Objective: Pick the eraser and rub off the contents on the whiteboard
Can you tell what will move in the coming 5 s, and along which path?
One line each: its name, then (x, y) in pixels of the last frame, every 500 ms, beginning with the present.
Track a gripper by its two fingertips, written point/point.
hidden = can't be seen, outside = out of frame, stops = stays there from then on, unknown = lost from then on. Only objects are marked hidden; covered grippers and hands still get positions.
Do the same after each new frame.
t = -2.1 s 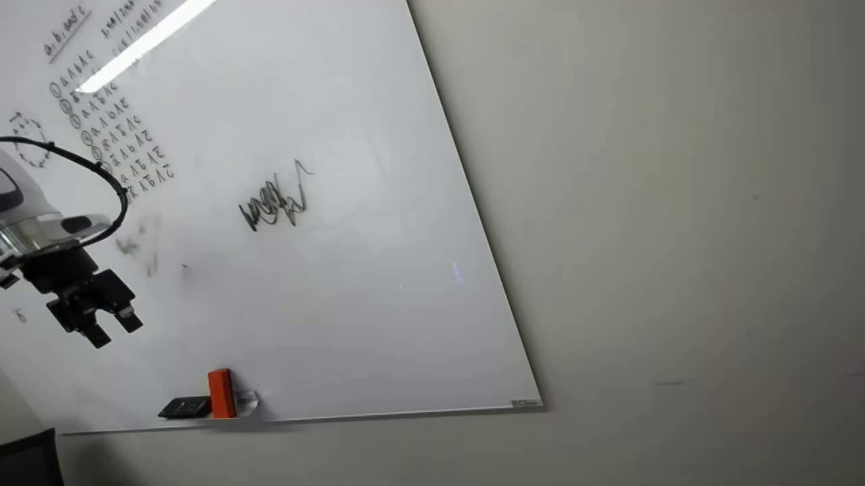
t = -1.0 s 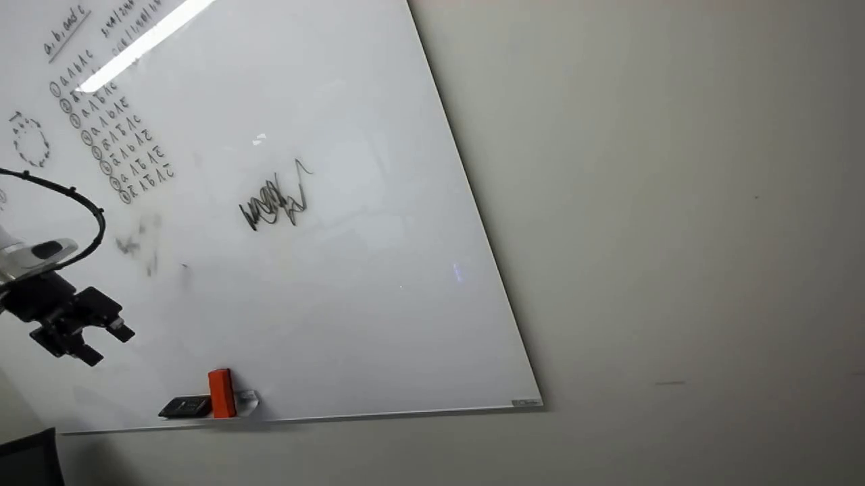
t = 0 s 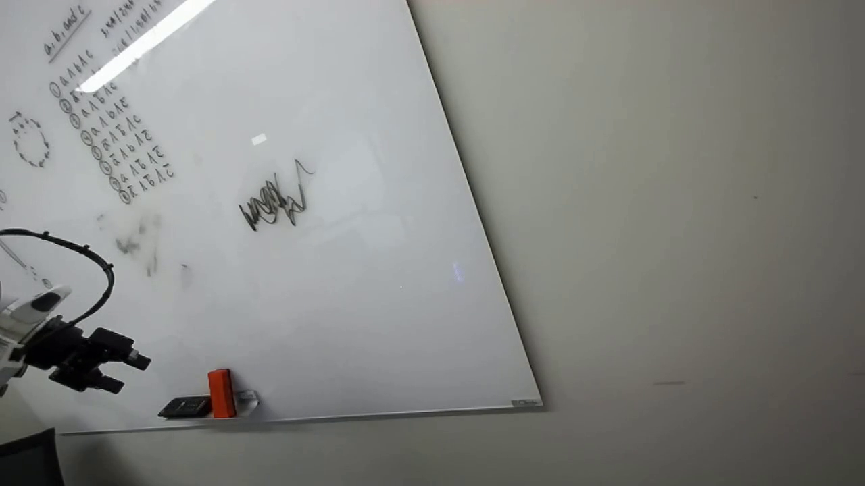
gripper: (147, 365)/(121, 387) (137, 387)/(118, 406) (158, 390)/(137, 400) (156, 387)/(134, 400) (176, 383)/(150, 394) (191, 396)/(166, 402) (200, 393)/(175, 400) (210, 393)/(184, 396) (211, 391)/(185, 394) (216, 393)/(191, 396) (225, 392)/(200, 393)

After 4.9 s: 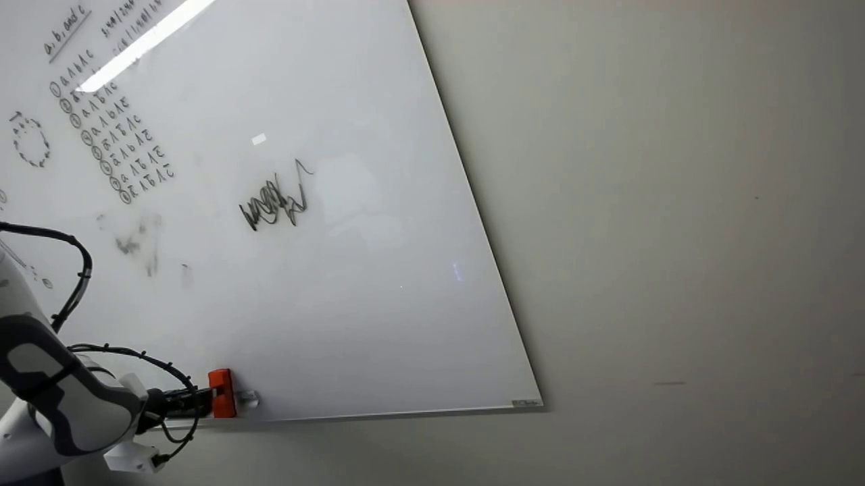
gripper: (222, 390)/(196, 392) (228, 401)/(204, 402) (230, 398)/(207, 398) (231, 394)/(208, 393) (224, 394)/(201, 393) (223, 397)/(200, 395) (224, 400)/(202, 398) (226, 403)/(204, 402) (227, 401)/(204, 402) (229, 395)/(206, 399) (227, 394)/(214, 396)

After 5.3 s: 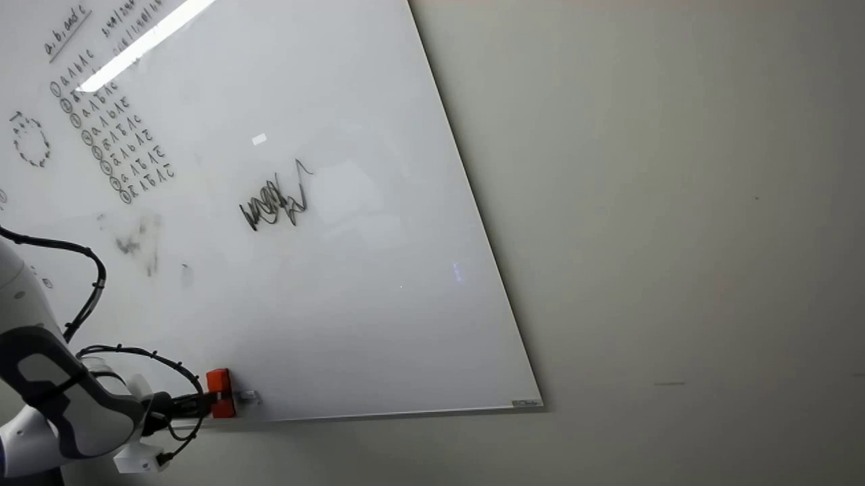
orange whiteboard eraser: (220, 393) (189, 360) (158, 327) (141, 303) (146, 290) (156, 256) (168, 220) (192, 207) (197, 203) (216, 189) (233, 173)
gripper: (227, 394)/(213, 397) (194, 381)/(179, 386) (162, 333)/(150, 340) (144, 299)/(132, 307) (151, 297)/(140, 304) (163, 254)/(150, 259) (172, 214)/(162, 224) (195, 203)/(187, 216) (197, 203)/(188, 217) (224, 180)/(212, 195) (243, 166)/(232, 182)

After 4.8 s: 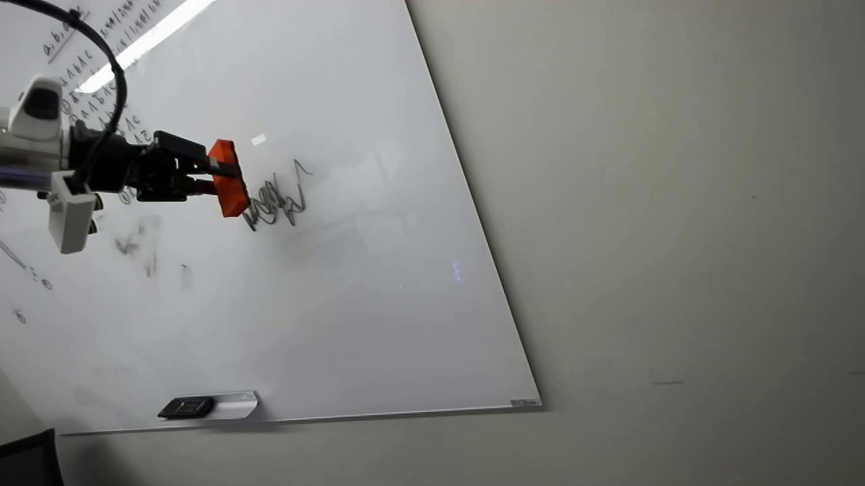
orange whiteboard eraser: (228, 178) (240, 166) (251, 154) (264, 148) (281, 154) (295, 166) (297, 192) (285, 206) (258, 221) (243, 226) (237, 226)
gripper: (234, 171)/(223, 188) (264, 171)/(252, 185) (272, 173)/(260, 188) (260, 129)/(248, 147) (290, 153)/(275, 166) (302, 163)/(287, 173) (306, 198)/(287, 206) (296, 207)/(277, 215) (265, 225)/(246, 233) (248, 229)/(232, 238) (240, 227)/(226, 236)

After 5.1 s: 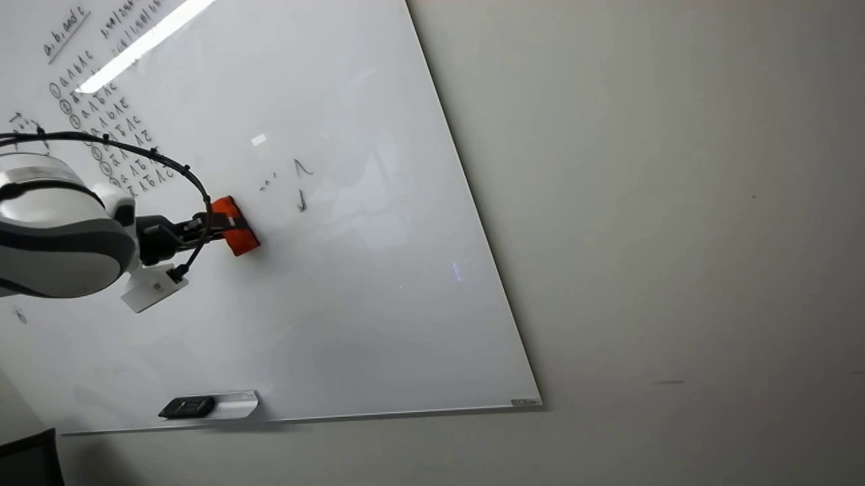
orange whiteboard eraser: (235, 225) (254, 169) (299, 116) (302, 134) (305, 152) (305, 169) (287, 185) (246, 208) (207, 246) (208, 277) (202, 290)
gripper: (241, 224)/(226, 234) (260, 166)/(248, 178) (306, 115)/(294, 129) (320, 155)/(302, 167) (322, 158)/(303, 170) (313, 168)/(294, 180) (298, 180)/(279, 192) (251, 206)/(232, 216) (209, 245)/(189, 255) (215, 276)/(197, 285) (212, 286)/(194, 294)

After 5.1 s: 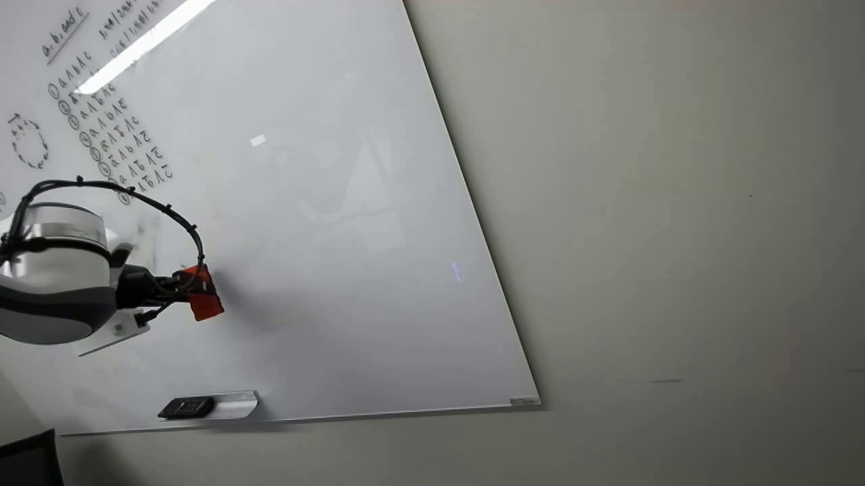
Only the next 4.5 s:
orange whiteboard eraser: (201, 292) (196, 342) (207, 382) (214, 396) (209, 394) (205, 390) (206, 390) stops
gripper: (210, 291)/(192, 299) (203, 345)/(185, 347) (215, 383)/(198, 384) (222, 397)/(205, 399) (217, 394)/(200, 398) (214, 387)/(197, 392) (215, 387)/(198, 391) (216, 386)/(200, 392) stops

